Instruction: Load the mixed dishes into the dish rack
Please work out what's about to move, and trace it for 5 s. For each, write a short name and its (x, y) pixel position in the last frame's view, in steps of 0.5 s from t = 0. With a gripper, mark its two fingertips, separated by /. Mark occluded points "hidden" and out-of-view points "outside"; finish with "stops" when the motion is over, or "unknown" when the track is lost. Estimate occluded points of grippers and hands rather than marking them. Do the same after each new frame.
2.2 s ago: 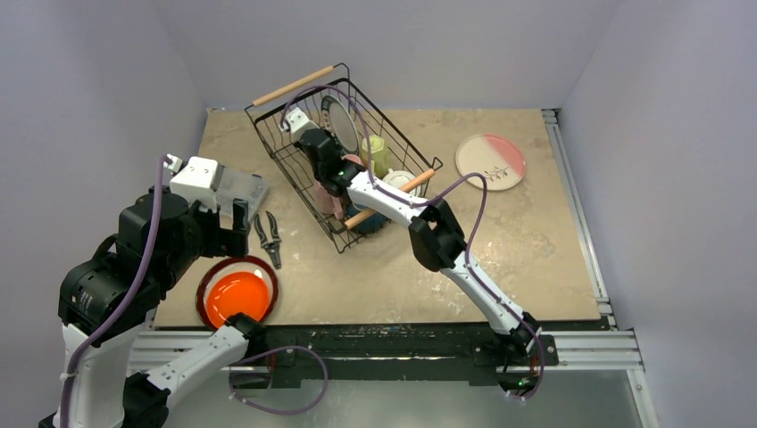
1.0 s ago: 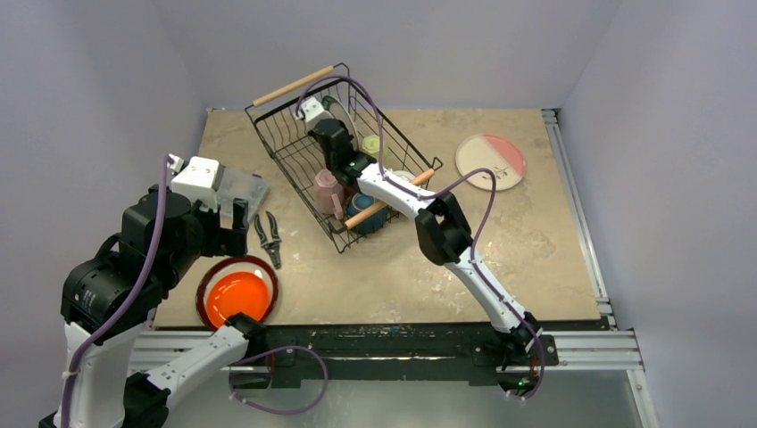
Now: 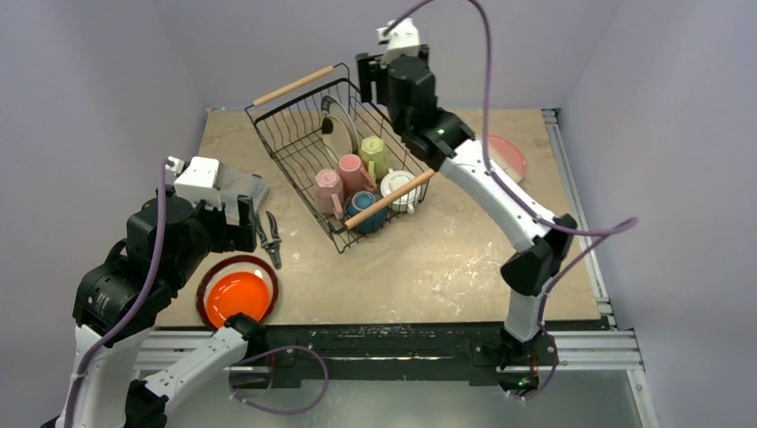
pink and cream plate: (491, 162) (491, 162) (491, 162) (490, 162) (472, 176) (454, 218) (447, 245) (444, 249) (442, 251) (442, 260) (448, 256)
robot's left gripper: (210, 212)/(256, 218) (210, 213)/(256, 218) (216, 216)/(261, 218) (238, 205)/(282, 209) (244, 224)/(286, 230) (279, 258)/(313, 258) (332, 292)/(354, 277) (386, 301)/(412, 290) (420, 284)/(435, 272) (425, 277)/(426, 276) (424, 275)/(425, 274)
robot's right gripper: (370, 71)/(404, 66) (501, 146)/(522, 164) (508, 176)/(516, 187) (512, 179)/(518, 187) (492, 190)/(492, 190) (484, 239)/(484, 239) (480, 274)/(480, 274) (474, 276)/(474, 276) (470, 273)/(470, 273) (471, 273)/(472, 273) (466, 254)/(491, 273)

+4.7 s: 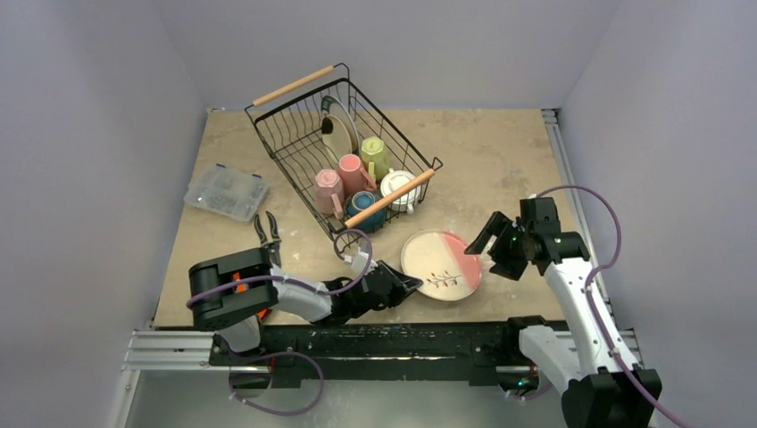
pink and cream plate: (441, 265) (450, 234) (453, 183) (442, 116) (360, 92) (318, 98) (318, 107) (320, 128) (324, 134) (329, 136) (330, 137)
robot's left gripper: (421, 282)/(421, 280) (425, 266)/(426, 265) (415, 226)/(422, 220) (327, 210)/(363, 211) (233, 180)/(281, 192) (232, 181)/(279, 200) (226, 179)/(273, 198) (230, 181)/(276, 200) (230, 179)/(276, 198) (231, 179)/(279, 196) (253, 212)/(297, 214)
robot's right gripper: (467, 252)/(488, 268) (458, 253)/(475, 268) (472, 202)/(473, 203) (473, 134)/(474, 136) (363, 84)/(365, 85) (329, 110)/(331, 110) (328, 112)/(331, 111) (320, 128)/(322, 127) (320, 140)/(326, 137) (312, 126)/(339, 118) (346, 124)/(381, 116)

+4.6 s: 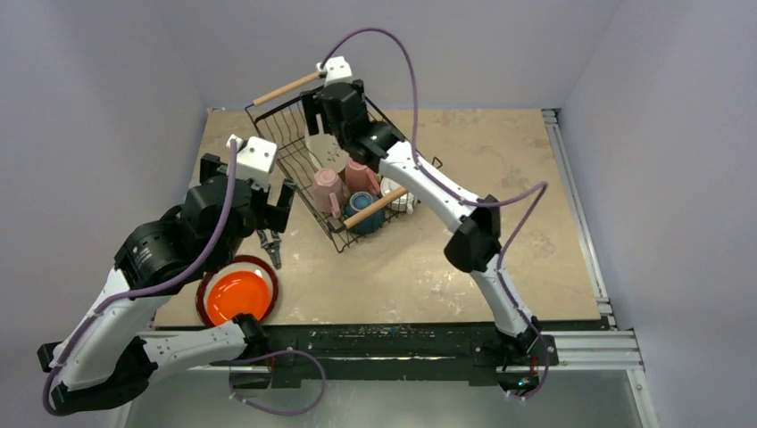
small orange plate: (238, 299) (238, 299) (238, 299) (239, 298) (242, 294) (246, 284) (279, 257) (294, 245) (284, 229) (273, 175) (289, 108)
robot's left gripper: (237, 181)/(284, 196) (257, 238)/(299, 233) (253, 301)/(279, 279) (255, 292)/(267, 282) (261, 289)/(264, 285) (254, 267)/(254, 267) (280, 236)/(280, 236) (293, 232)/(293, 232) (287, 202)/(287, 202) (256, 184)/(272, 154) (183, 199)/(223, 188)
robot's right gripper: (313, 113)/(344, 105) (360, 156)/(393, 148) (387, 196)/(417, 189) (406, 198)/(438, 191) (399, 201)/(431, 193) (394, 199)/(425, 188) (337, 217)/(362, 198) (304, 247)/(320, 230) (302, 214)/(302, 214) (282, 170)/(282, 170) (312, 95)/(312, 95)

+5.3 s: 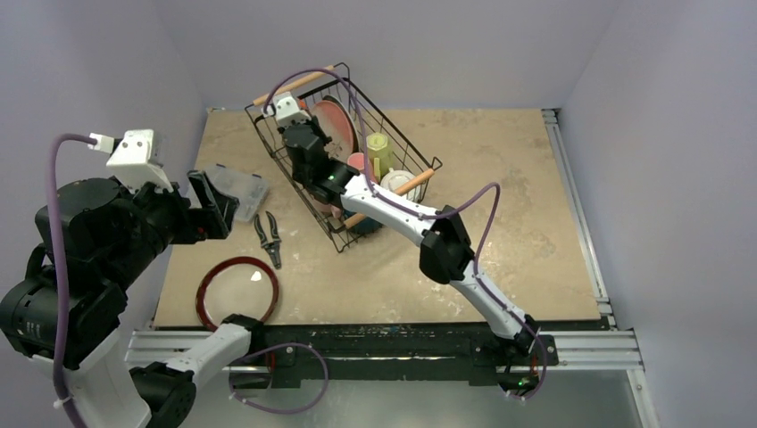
small orange plate: (303, 136) (309, 142) (312, 148) stops
dark red-rimmed plate: (238, 293) (238, 293) (238, 293) (238, 293) (238, 293) (238, 293) (238, 293) (238, 293) (245, 293) (267, 291) (288, 284)
robot's left gripper: (193, 201)/(236, 200) (193, 199)/(237, 201) (193, 197)/(238, 199) (195, 198)/(240, 200) (220, 230)/(258, 220) (261, 283)/(287, 273) (269, 281)/(287, 274) (271, 277)/(273, 276) (270, 274)/(272, 273) (288, 266)/(289, 265) (295, 258)/(295, 258)
robot's right gripper: (313, 114)/(313, 114) (321, 120)/(321, 120) (319, 136)/(319, 136) (309, 146)/(330, 137) (300, 124)/(333, 114) (373, 198)/(405, 185) (401, 199)/(435, 187) (403, 201)/(437, 188) (380, 215)/(409, 200) (314, 269)/(338, 249) (305, 287)/(320, 274)

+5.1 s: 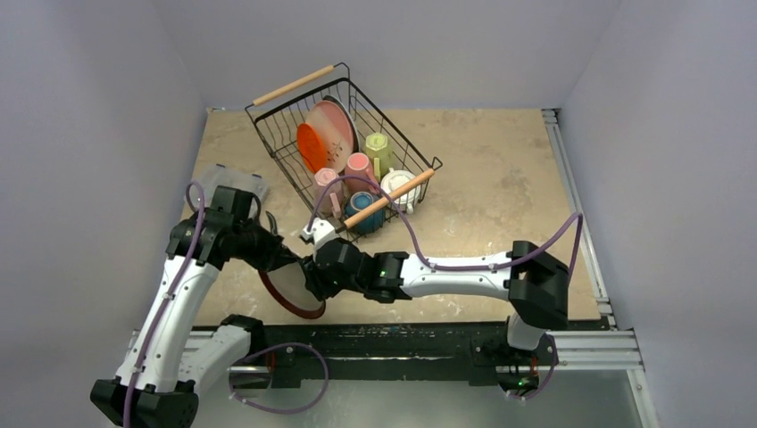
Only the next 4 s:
dark red-rimmed plate: (291, 283) (275, 242) (270, 156) (291, 119) (299, 144) (300, 155) (297, 156) (293, 156) (289, 157)
robot's left gripper: (295, 259)/(295, 258) (271, 244)/(289, 210) (221, 197)/(251, 179) (208, 189)/(250, 186) (207, 191)/(252, 194) (207, 191)/(252, 195) (210, 191)/(255, 196) (218, 193)/(261, 195) (229, 202)/(265, 192)
robot's right gripper: (309, 284)/(316, 278) (309, 266)/(312, 263) (291, 144)/(296, 142) (310, 124)/(314, 122) (307, 137)/(310, 135) (309, 145)/(312, 143) (296, 145)/(318, 134) (312, 122)/(350, 110) (421, 148)/(465, 142)

